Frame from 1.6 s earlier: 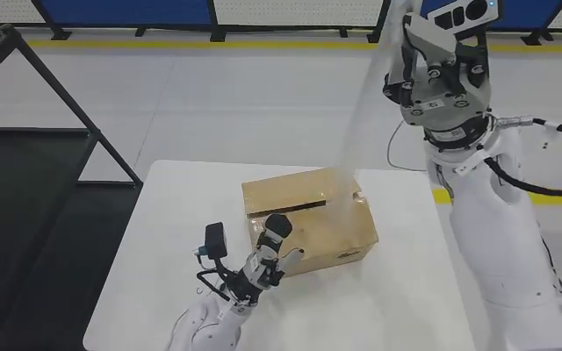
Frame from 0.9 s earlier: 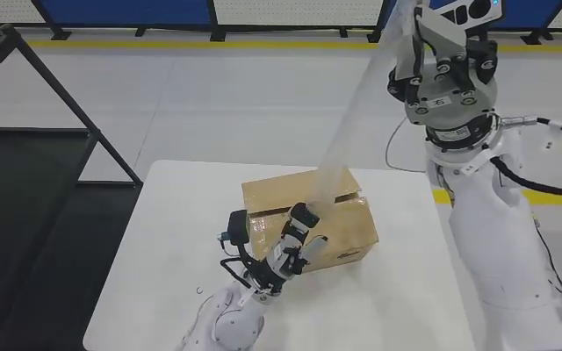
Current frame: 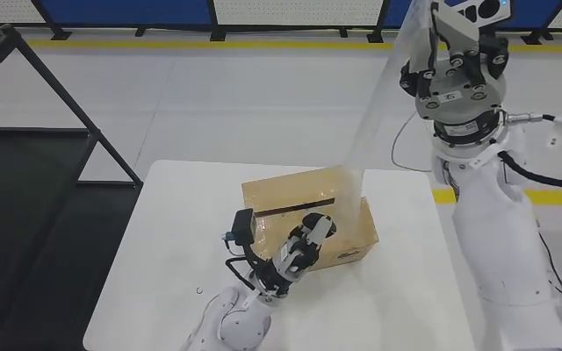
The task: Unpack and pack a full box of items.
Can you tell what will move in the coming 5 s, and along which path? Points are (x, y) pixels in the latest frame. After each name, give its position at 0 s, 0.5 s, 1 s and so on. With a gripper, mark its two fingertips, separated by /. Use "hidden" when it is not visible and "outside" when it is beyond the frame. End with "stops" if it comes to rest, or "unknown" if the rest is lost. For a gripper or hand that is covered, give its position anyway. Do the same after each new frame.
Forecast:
clear tape strip: (373, 112) (348, 126) (323, 139) (305, 155) (301, 171) (329, 183) (331, 191) (344, 171) (356, 142) (358, 119) (355, 114)
robot's left gripper: (328, 214)/(328, 215) (299, 220)/(300, 221) (258, 229)/(258, 230) (231, 226)/(231, 227) (230, 226)/(230, 227) (228, 223)/(228, 224) (227, 218)/(227, 219) (256, 235)/(260, 252) (265, 227)/(277, 256) (272, 219)/(293, 251) (271, 212)/(302, 246)
robot's right gripper: (433, 3)/(431, 4) (418, 19)/(416, 19) (398, 43)/(398, 44) (374, 75)/(374, 76) (369, 95)/(369, 96) (371, 130)/(371, 130) (371, 128)/(371, 129) (375, 107)/(375, 107) (385, 62)/(385, 62) (397, 27)/(396, 28) (388, 30)/(387, 31)

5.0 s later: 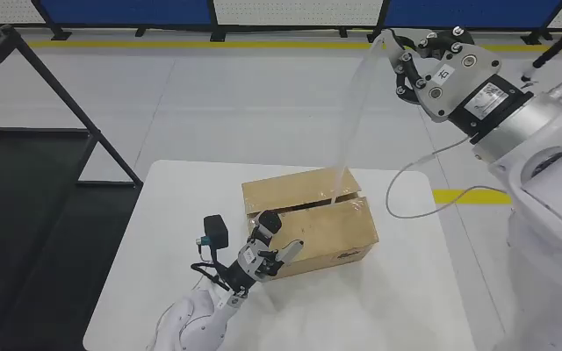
clear tape strip: (355, 114) (366, 127) (376, 137) (377, 135) (378, 129) (379, 122) (381, 115) (379, 114) (371, 128) (351, 144) (299, 207)
robot's left gripper: (271, 212)/(302, 246) (278, 212)/(280, 234) (311, 223)/(300, 233) (336, 226)/(319, 238) (357, 230)/(346, 239) (353, 229)/(350, 232) (325, 217)/(325, 218) (290, 209)/(290, 209) (276, 204)/(275, 204) (252, 196)/(252, 196) (239, 194)/(239, 194)
robot's right gripper: (388, 30)/(387, 31) (386, 47)/(385, 48) (410, 40)/(409, 42) (405, 37)/(404, 39) (407, 32)/(406, 33) (413, 32)/(412, 33) (462, 4)/(409, 70) (479, 11)/(408, 107) (484, 19)/(418, 113) (495, 31)/(432, 114) (474, 60)/(426, 122)

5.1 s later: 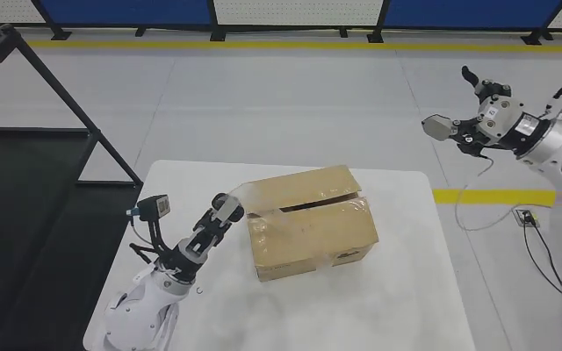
clear tape strip: (288, 221) (288, 220) (287, 218) (286, 199) (288, 150) (310, 98) (322, 92) (340, 93) (362, 92) (368, 92) (348, 96)
robot's left gripper: (236, 196)/(236, 196) (252, 198)/(252, 198) (258, 181)/(258, 181) (286, 137)/(286, 137) (300, 77)/(300, 77) (313, 17)/(313, 16) (336, 1)/(337, 1) outside outside outside (307, 15)/(308, 14)
robot's right gripper: (469, 65)/(422, 127) (410, 121)/(384, 181) (400, 132)/(377, 189) (415, 130)/(388, 184) (415, 130)/(385, 184) (371, 164)/(354, 212) (372, 161)/(351, 203) (365, 164)/(339, 206) (352, 155)/(335, 178) (354, 161)/(354, 162) (358, 177)/(358, 178)

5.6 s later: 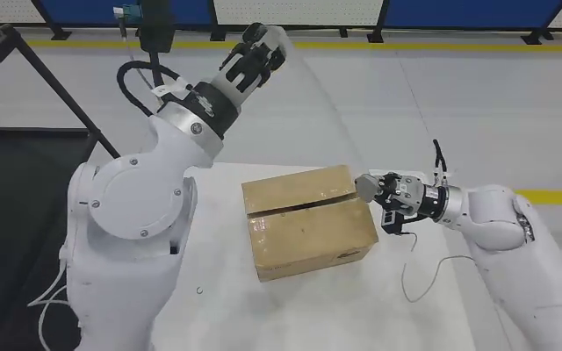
clear tape strip: (324, 101) (306, 113) (296, 136) (291, 152) (289, 157) (287, 165) (287, 170) (288, 171) (287, 173) (285, 178) (284, 182)
robot's left gripper: (278, 33)/(278, 33) (260, 66)/(261, 66) (235, 103)/(235, 103) (231, 130)/(231, 129) (228, 147)/(228, 147) (228, 178)/(228, 178) (229, 181)/(229, 181) (229, 182)/(229, 181) (225, 197)/(231, 168) (234, 194)/(234, 194) (229, 201)/(229, 200)
robot's right gripper: (354, 180)/(354, 181) (353, 193)/(353, 193) (360, 199)/(360, 199) (361, 207)/(361, 208) (357, 209)/(357, 209) (351, 193)/(351, 193) (351, 193)/(351, 193) (351, 193)/(351, 193) (354, 193)/(344, 193) (346, 203)/(346, 203) (343, 204)/(343, 204)

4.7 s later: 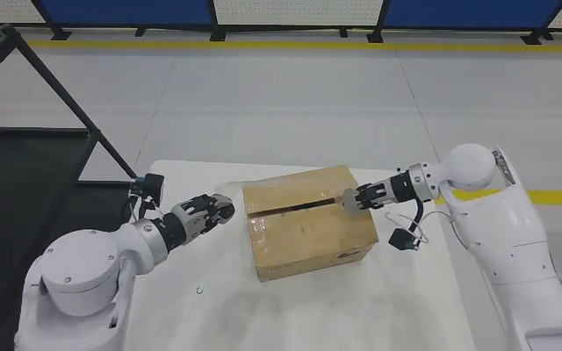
clear tape strip: (284, 182) (284, 182) (284, 180) (291, 182) (291, 190) (293, 195) (293, 199) stops
robot's right gripper: (343, 205)/(342, 205) (343, 204)/(343, 204) (339, 202)/(338, 202) (354, 197)/(353, 197) (359, 197)/(355, 200) (381, 190)/(353, 221) (390, 185)/(361, 221) (390, 184)/(362, 226) (397, 176)/(371, 234) (372, 178)/(355, 233) (343, 222)/(382, 234)

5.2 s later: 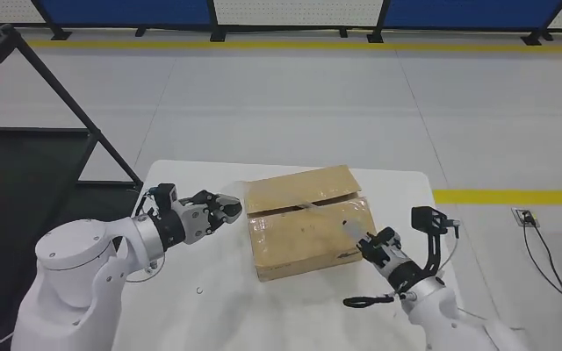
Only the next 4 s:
robot's left gripper: (240, 200)/(240, 199) (240, 200)/(240, 199) (240, 200)/(240, 199) (240, 200)/(240, 199) (240, 200)/(240, 199) (240, 200)/(240, 199) (240, 200)/(240, 199) (238, 199)/(238, 199) (234, 210)/(234, 209)
robot's right gripper: (343, 222)/(382, 234) (324, 242)/(386, 212) (344, 240)/(397, 203) (340, 246)/(386, 207) (342, 245)/(387, 207) (343, 228)/(365, 209) (350, 227)/(362, 218) (358, 213)/(358, 213) (370, 224)/(370, 223)

